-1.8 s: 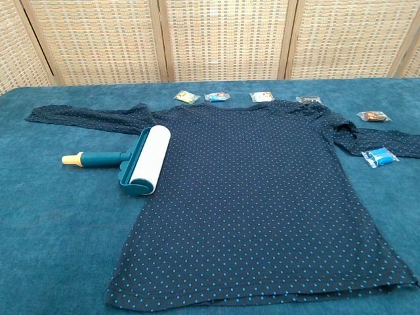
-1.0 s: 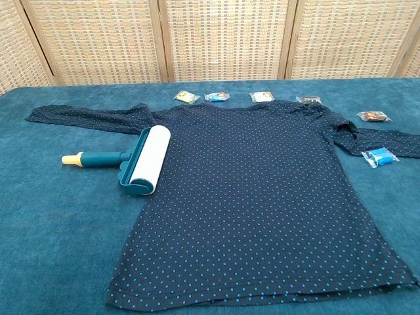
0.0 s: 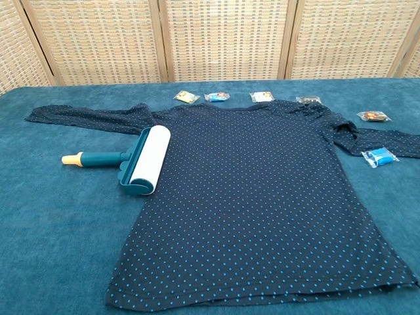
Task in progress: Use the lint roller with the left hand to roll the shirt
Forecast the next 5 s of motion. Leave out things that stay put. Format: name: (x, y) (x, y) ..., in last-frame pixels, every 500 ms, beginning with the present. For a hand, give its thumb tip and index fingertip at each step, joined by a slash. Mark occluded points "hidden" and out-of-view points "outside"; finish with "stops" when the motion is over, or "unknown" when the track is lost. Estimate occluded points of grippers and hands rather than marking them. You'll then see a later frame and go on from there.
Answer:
teal and white lint roller: (133, 161) (133, 161) (133, 161) (133, 161) (133, 161) (133, 161) (135, 161) (132, 154) (129, 140) (142, 139) (152, 151)
left robot hand: outside (54, 138)/(61, 121) (66, 144)/(73, 126) (86, 153)/(92, 135) (96, 164)/(103, 146) (99, 168)/(106, 150) (104, 170)/(109, 153) (100, 161)/(104, 146) (95, 142)/(100, 128) (106, 136)/(113, 122) (117, 144)/(125, 130)

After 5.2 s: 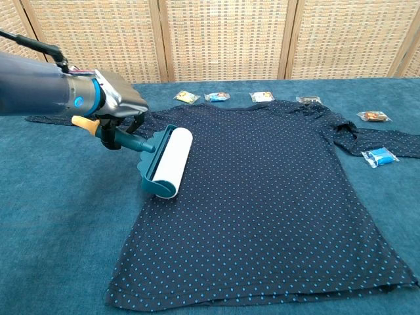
teal and white lint roller: (154, 156) (175, 165) (202, 169) (200, 172) (160, 174) (162, 179) (204, 185) (181, 179) (158, 151) (109, 140) (95, 157)
left robot hand: (119, 147)/(128, 133) (140, 154)/(149, 140) (164, 159)/(174, 145) (160, 163)/(172, 148) (123, 164)/(135, 150) (126, 170)/(137, 156) (164, 178)/(177, 163) (143, 172)/(155, 157) (120, 151)/(129, 135) (72, 147)/(78, 129) (49, 148)/(71, 117)

